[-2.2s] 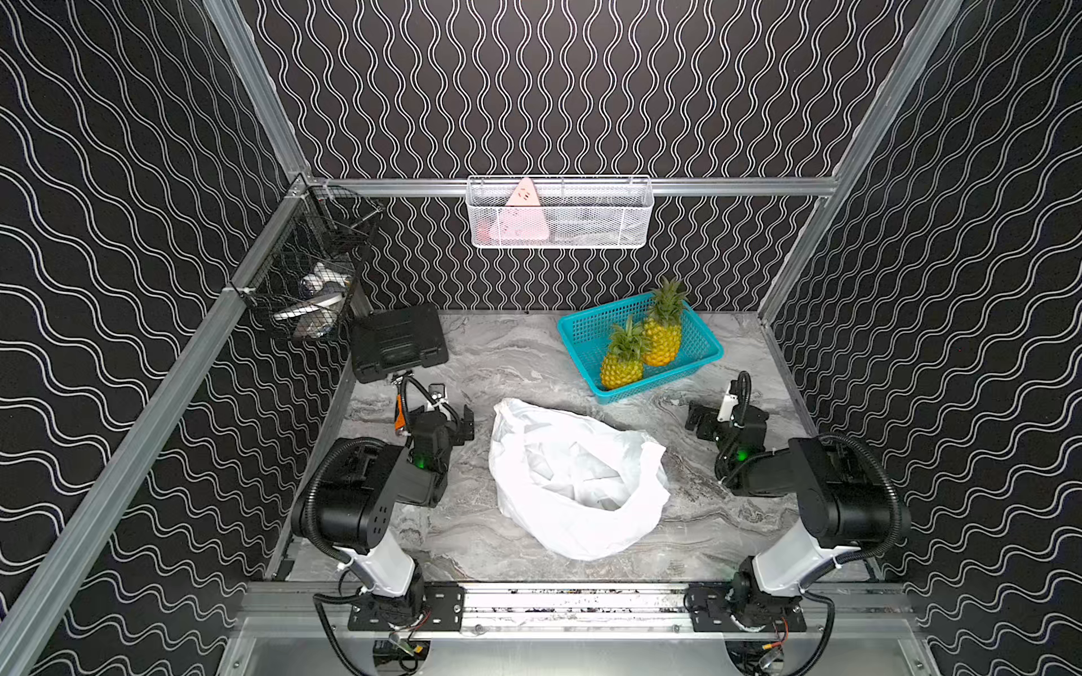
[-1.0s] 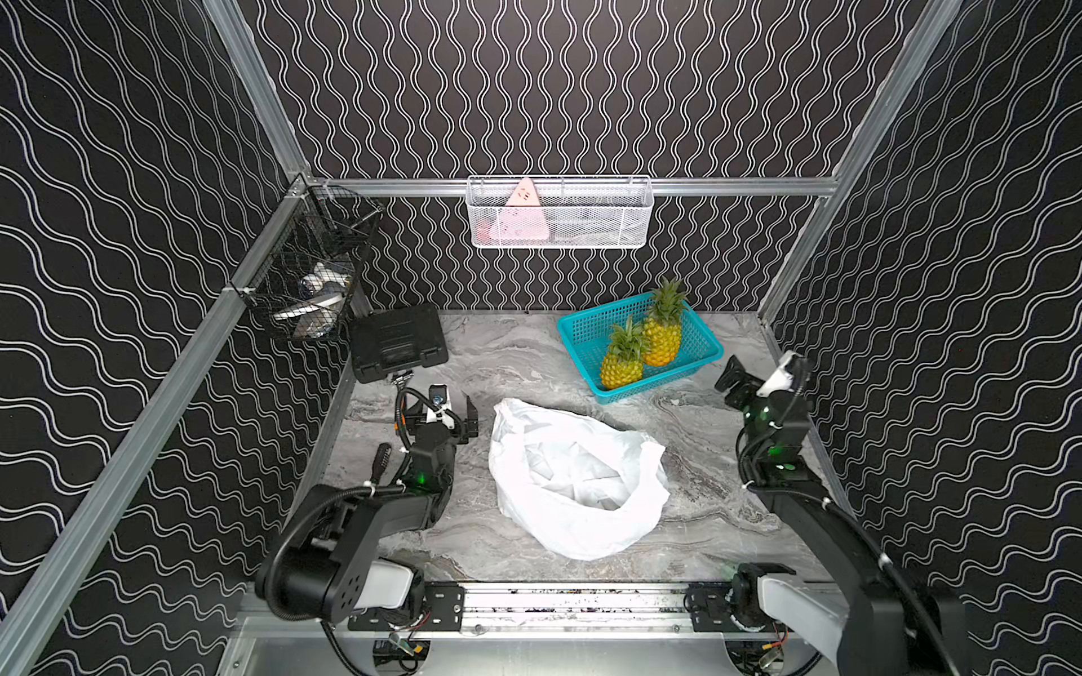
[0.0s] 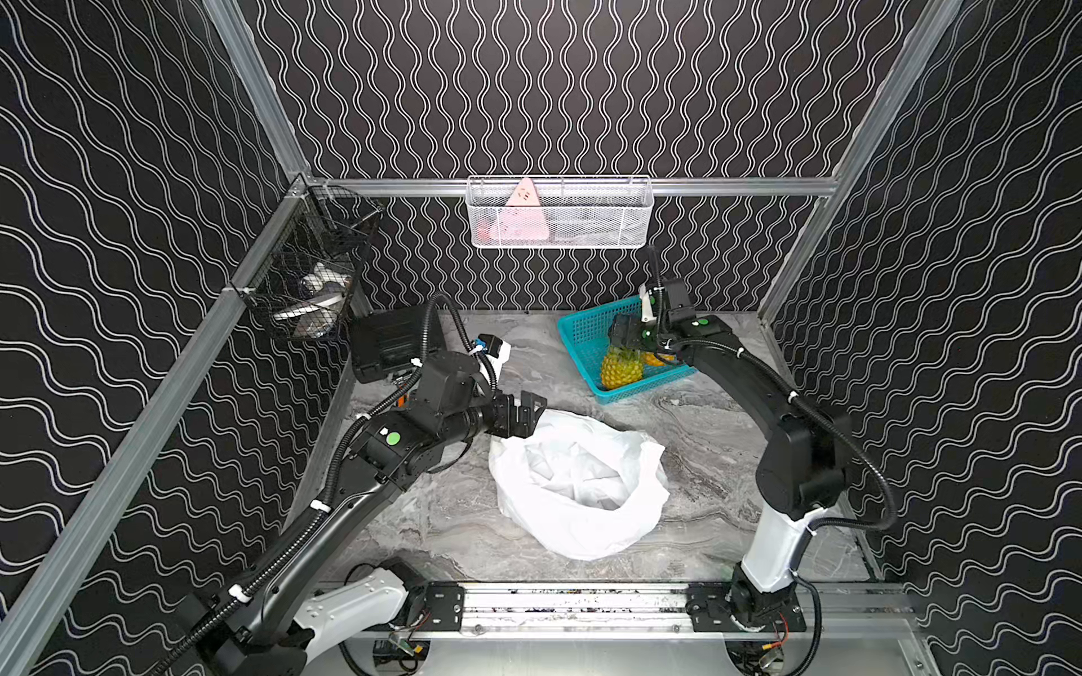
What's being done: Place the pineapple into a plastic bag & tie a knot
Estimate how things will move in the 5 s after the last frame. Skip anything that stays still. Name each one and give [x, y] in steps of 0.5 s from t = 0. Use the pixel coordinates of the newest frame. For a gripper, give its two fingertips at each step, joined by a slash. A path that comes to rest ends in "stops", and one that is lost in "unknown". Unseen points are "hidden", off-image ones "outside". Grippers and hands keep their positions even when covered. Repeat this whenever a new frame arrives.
pineapple: [622, 357] [622, 357] [632, 334] [609, 366] [582, 413] [579, 419] [566, 436] [553, 465] stops
robot's left gripper: [504, 394]/[546, 403] [493, 405]/[537, 414] [493, 402]/[535, 406] [508, 408]/[528, 410] [488, 418]/[524, 419] [503, 434]/[532, 434] [516, 434]/[517, 434] stops
robot's right gripper: [609, 332]/[647, 337] [610, 345]/[635, 346] [631, 324]/[646, 324] [623, 349]/[641, 346] [577, 402]/[594, 396] [582, 406]/[600, 401] [567, 427]/[584, 420] [546, 461]/[564, 453] [571, 393]/[615, 383] [660, 295]/[696, 306] [651, 305]/[675, 309]

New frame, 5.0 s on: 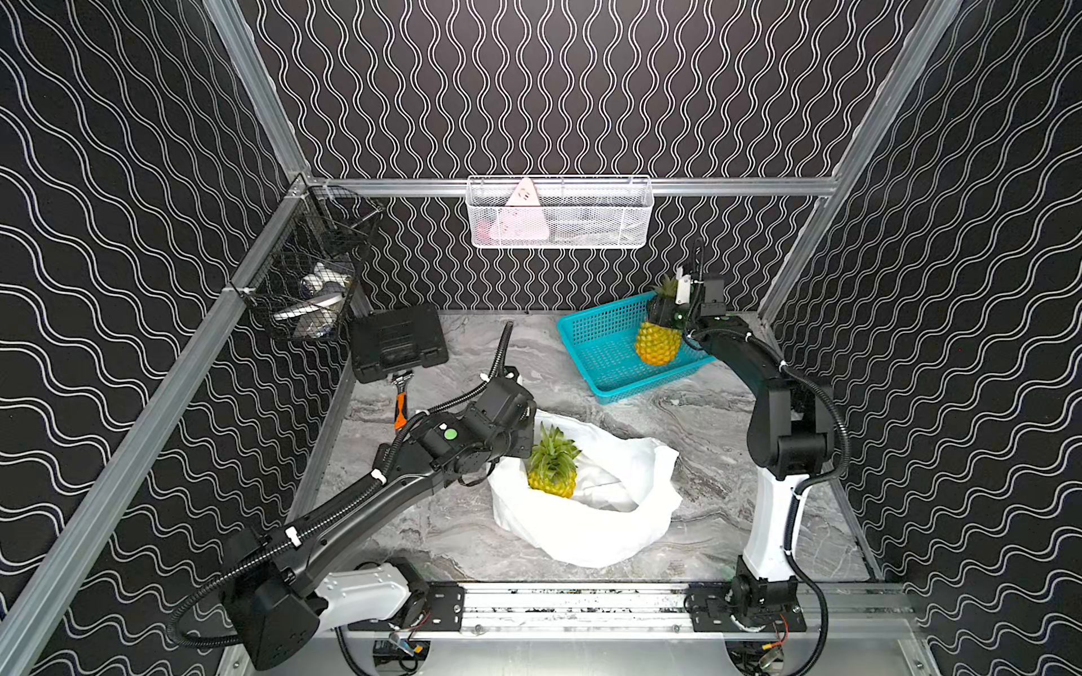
pineapple: [661, 328] [654, 354] [634, 395] [610, 465] [588, 470] [591, 470] [592, 468] [588, 460] [587, 458] [592, 463] hidden
white plastic bag: [583, 485] [583, 485] [583, 485] [585, 485] [570, 485] [570, 483] [570, 472] [571, 446] stops
robot's left gripper: [520, 429]/[521, 429] [517, 428]/[518, 428] [520, 430]/[521, 430] [525, 427]/[526, 428] [527, 432]/[528, 432] [518, 429]/[519, 429] [515, 427]/[517, 427] [520, 385]/[522, 385] [531, 394]/[533, 395] [520, 377]/[521, 377] [525, 386]/[526, 386]
robot's right gripper: [649, 305]/[676, 309] [673, 304]/[687, 305] [637, 368]/[652, 366] [600, 441]/[615, 437] [573, 462]/[600, 447] [629, 414]/[675, 415] [632, 461]/[646, 463] [635, 404]/[636, 403] [612, 404]/[629, 401] [571, 426]/[597, 393] [517, 448]/[535, 397]

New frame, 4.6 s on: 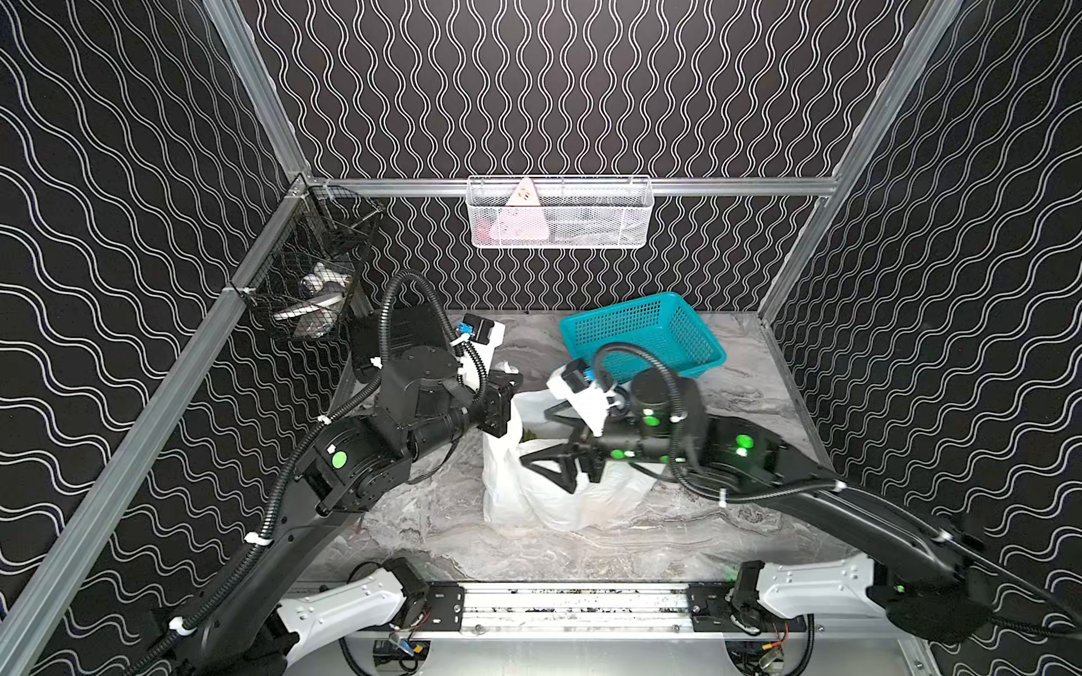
robot's left gripper: [521, 377]/[522, 378] [523, 387]/[524, 387] [523, 389]/[524, 389] [488, 375]/[513, 394] [499, 389]/[533, 445] [520, 381]/[555, 408] [541, 396]/[549, 398] [538, 392]/[539, 392] stops
robot's right gripper: [525, 456]/[548, 413] [520, 430]/[538, 381] [491, 446]/[489, 397] [487, 427]/[487, 425] [507, 423]/[507, 421] [510, 429]/[510, 427] [507, 430]/[507, 429] [582, 433]/[598, 389] [649, 465]/[682, 417] [668, 442]/[711, 412] [640, 413]/[678, 400]

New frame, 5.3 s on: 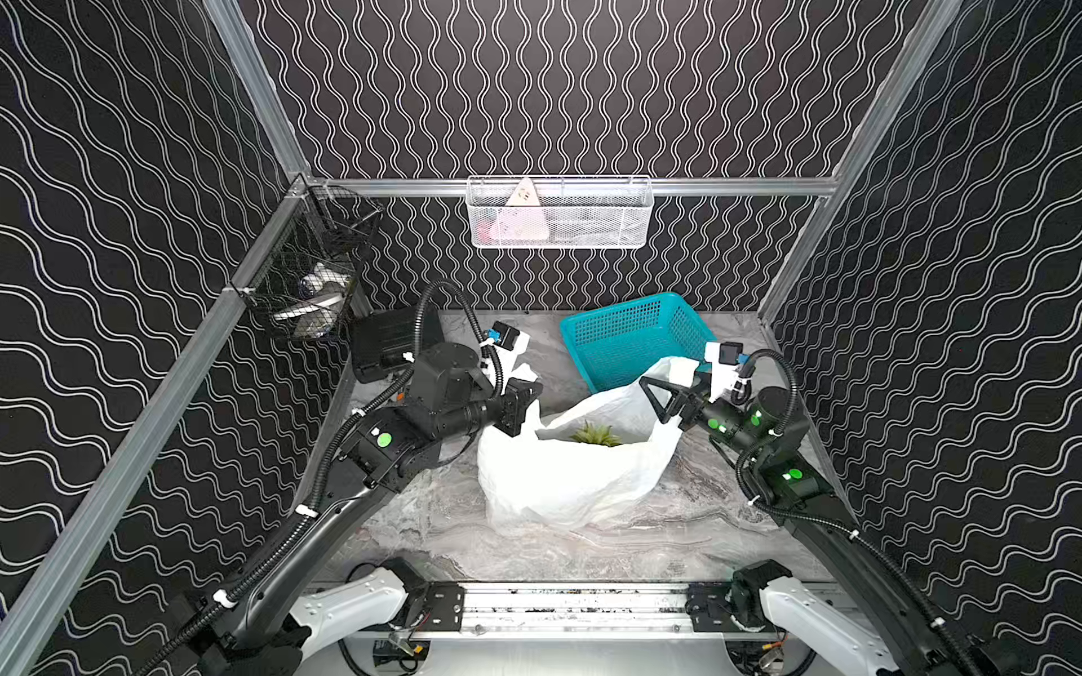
robot's left gripper: [541, 387]/[542, 388] [545, 392]/[546, 392] [544, 368]/[545, 368] [586, 373]/[587, 373] [585, 375]/[586, 376] [590, 389]/[591, 390] [592, 392]/[592, 392] [597, 388]/[598, 388] [553, 360]/[587, 368] [533, 399]/[559, 424] [569, 401]/[574, 404]
robot's right gripper: [642, 379]/[667, 370] [626, 376]/[639, 364] [605, 377]/[605, 376] [555, 413]/[555, 411] [561, 410]/[562, 409] [547, 431]/[553, 413] [544, 430]/[551, 413] [541, 418]/[544, 410] [544, 409]/[545, 408] [545, 417]/[546, 416] [541, 433]/[541, 432]

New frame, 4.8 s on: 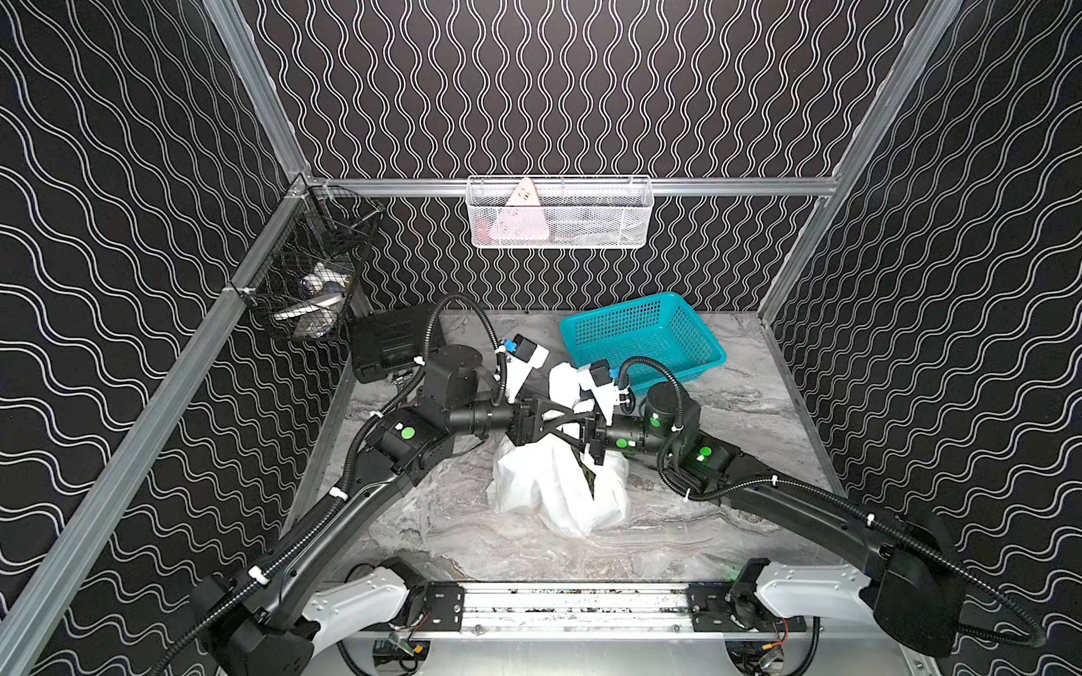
robot's left gripper: [561, 403]/[572, 412] [566, 391]/[567, 392] [563, 393]/[563, 393] [572, 400]/[572, 400] [595, 414]/[595, 415] [602, 429]/[602, 430] [603, 418]/[609, 432] [608, 415]/[618, 440] [623, 433]/[624, 434] [615, 431]/[616, 432] [613, 424]/[614, 425]
robot's right gripper: [543, 426]/[544, 426] [549, 437]/[560, 416] [583, 449]/[602, 415] [582, 421]/[584, 419] [570, 405]/[570, 404] [576, 394]/[579, 390] [579, 391]/[579, 391] [580, 386]/[581, 386] [581, 384]/[582, 385] [645, 380]/[655, 391] [613, 407]/[605, 414]

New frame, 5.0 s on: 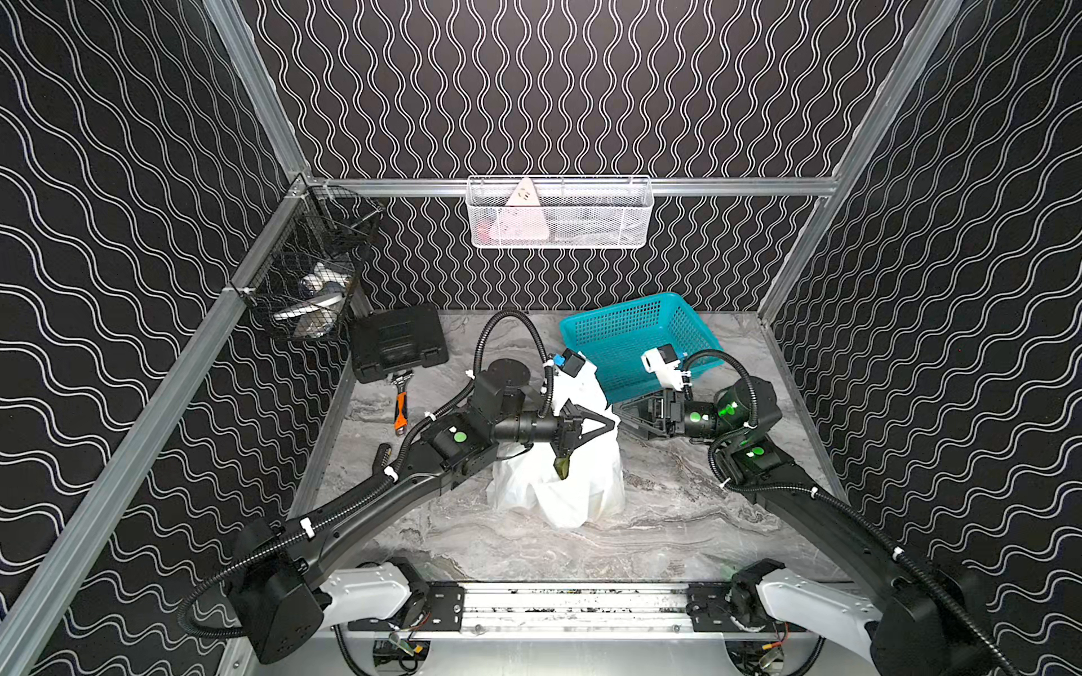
robot's left gripper: [613, 424]/[614, 425] [611, 424]/[612, 425] [601, 412]/[612, 424] [592, 395]/[598, 400] [596, 404]/[596, 404] [591, 395]/[592, 395] [585, 401]/[585, 401] [585, 418]/[586, 419] [564, 403]/[579, 421] [568, 394]/[590, 422] [575, 394]/[587, 408]
robot's right gripper: [613, 407]/[605, 414] [607, 417]/[605, 418] [614, 410]/[614, 410] [608, 416]/[608, 416] [627, 384]/[627, 383] [574, 453]/[575, 452] [592, 435]/[593, 434] [589, 417]/[590, 416] [584, 407]/[586, 406] [582, 411]/[583, 410] [576, 420]/[577, 419]

